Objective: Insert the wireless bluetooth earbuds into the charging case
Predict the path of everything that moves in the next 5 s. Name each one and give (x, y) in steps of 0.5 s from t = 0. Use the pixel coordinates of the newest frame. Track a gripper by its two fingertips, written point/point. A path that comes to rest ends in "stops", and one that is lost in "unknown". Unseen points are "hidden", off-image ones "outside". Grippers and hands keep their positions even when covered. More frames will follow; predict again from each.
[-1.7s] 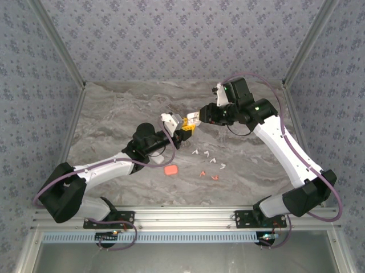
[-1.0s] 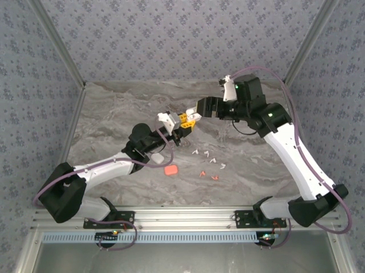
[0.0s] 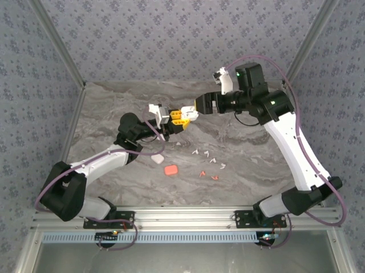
white earbud charging case: (189, 113) (189, 113) (189, 113) (189, 112) (188, 111) (188, 112) (190, 114) (190, 117) (190, 120) (190, 123) (189, 128)
robot's left gripper: (188, 116)/(189, 119) (188, 115)/(189, 119) (188, 114)/(189, 118) (187, 114)/(189, 118) (187, 114)/(189, 117) (187, 113)/(188, 117) (189, 116)/(190, 119) (190, 117)/(191, 120) (188, 116)/(190, 118) (189, 125)/(191, 124) (185, 129)/(191, 127)
robot's right gripper: (195, 105)/(209, 103) (192, 108)/(206, 107) (193, 109)/(206, 108) (194, 110)/(207, 110) (195, 111)/(208, 110) (201, 108)/(215, 108) (191, 108)/(200, 107) (187, 110)/(193, 108) (214, 108)/(233, 108) (240, 114)/(257, 123) (239, 113)/(256, 123)

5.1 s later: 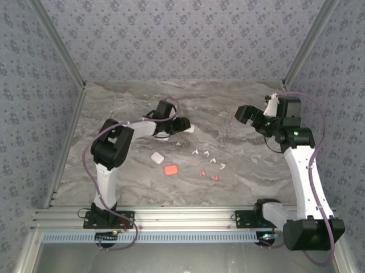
white earbud charging case: (163, 136) (163, 136) (163, 136) (163, 136) (163, 136) (165, 135) (178, 123) (183, 122) (183, 122) (183, 119) (185, 118)
robot's left gripper: (182, 129)/(189, 126) (149, 111)/(159, 107) (112, 128)/(126, 118) (107, 135)/(121, 124) (107, 135)/(121, 124) (112, 133)/(124, 124) (148, 127)/(156, 124) (173, 128)/(179, 127) (179, 127)/(181, 127) (181, 123)/(182, 124) (182, 120)/(183, 123)
robot's right gripper: (237, 113)/(253, 122) (199, 128)/(214, 119) (177, 144)/(181, 126) (164, 141)/(165, 125) (165, 144)/(166, 132) (169, 140)/(169, 133) (182, 127)/(184, 118) (184, 129)/(185, 121) (184, 130)/(185, 121) (188, 130)/(196, 113) (193, 127)/(203, 108)

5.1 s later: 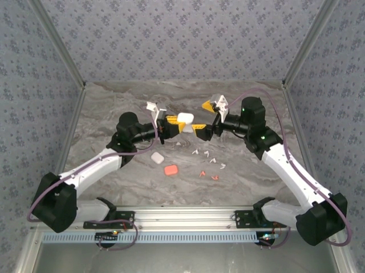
robot's left gripper: (183, 121)/(184, 123) (184, 120)/(185, 123) (183, 120)/(185, 122) (183, 121)/(185, 123) (181, 120)/(182, 123) (179, 120)/(180, 123) (179, 121)/(180, 123) (179, 121)/(180, 124) (179, 121)/(180, 123) (183, 126)/(185, 128) (192, 130)/(193, 133)
robot's right gripper: (192, 125)/(202, 107) (190, 118)/(201, 102) (190, 111)/(202, 96) (195, 108)/(209, 93) (212, 119)/(228, 117) (197, 149)/(207, 147) (194, 151)/(201, 149) (196, 151)/(200, 150) (196, 147)/(199, 146) (212, 122)/(216, 119) (204, 118)/(207, 114)

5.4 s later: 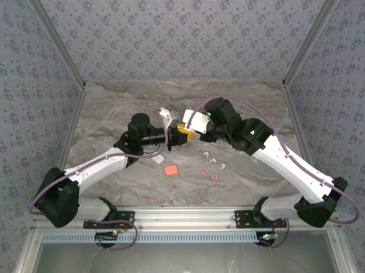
white earbud charging case: hidden hidden hidden (192, 123) (189, 120) (187, 118) (186, 119) (185, 120) (185, 120) (185, 119) (189, 120)
white earbud: hidden hidden hidden (189, 123) (186, 120) (184, 119) (182, 120) (182, 121) (182, 121) (182, 121) (185, 121)
robot's left gripper: (192, 130)/(193, 133) (192, 131)/(193, 133) (192, 131)/(193, 133) (189, 127)/(191, 129) (186, 123)/(187, 126) (185, 123)/(186, 126) (183, 123)/(184, 126) (183, 125)/(184, 127) (183, 125)/(184, 127) (183, 124)/(184, 126) (187, 124)/(188, 126)
robot's right gripper: (198, 125)/(200, 120) (195, 126)/(196, 121) (191, 129)/(195, 117) (213, 115)/(224, 106) (214, 140)/(223, 139) (204, 154)/(212, 152) (201, 153)/(208, 151) (202, 154)/(208, 151) (204, 154)/(208, 152) (210, 134)/(214, 132) (209, 109)/(213, 107)

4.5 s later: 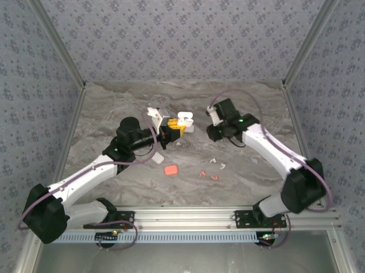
white earbud charging case: (185, 119) (189, 120) (189, 120) (189, 120) (190, 120) (190, 119) (190, 118) (190, 117) (191, 119) (191, 120) (184, 127)
robot's right gripper: (210, 133)/(214, 131) (208, 109)/(212, 107) (195, 112)/(199, 109) (195, 115)/(199, 113) (193, 119)/(197, 116) (198, 112)/(210, 106) (191, 116)/(202, 112) (187, 117)/(195, 113) (189, 118)/(197, 113) (192, 121)/(202, 116) (215, 117)/(234, 116)

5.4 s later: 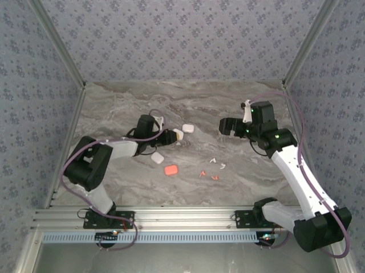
white earbud charging case: (177, 135) (185, 140) (185, 142) (185, 142) hidden hidden hidden hidden (185, 142) stops
white earbud charging case: (157, 158) (157, 158) (157, 158) (157, 158) hidden hidden hidden (169, 134) (176, 125) stops
robot's left gripper: (176, 137)/(178, 137) (185, 144)/(187, 143) (176, 141)/(185, 137) (135, 122)/(149, 115) (109, 136)/(121, 123) (107, 139)/(119, 126) (108, 141)/(119, 127) (128, 124)/(137, 117) (162, 126)/(169, 123) (174, 128)/(178, 127) (176, 127)/(177, 126)
robot's right gripper: (222, 124)/(242, 126) (224, 125)/(244, 127) (225, 124)/(245, 126) (199, 134)/(218, 130) (155, 159)/(170, 149) (156, 165)/(166, 155) (158, 163)/(163, 157) (170, 140)/(175, 133) (179, 131)/(183, 123) stops

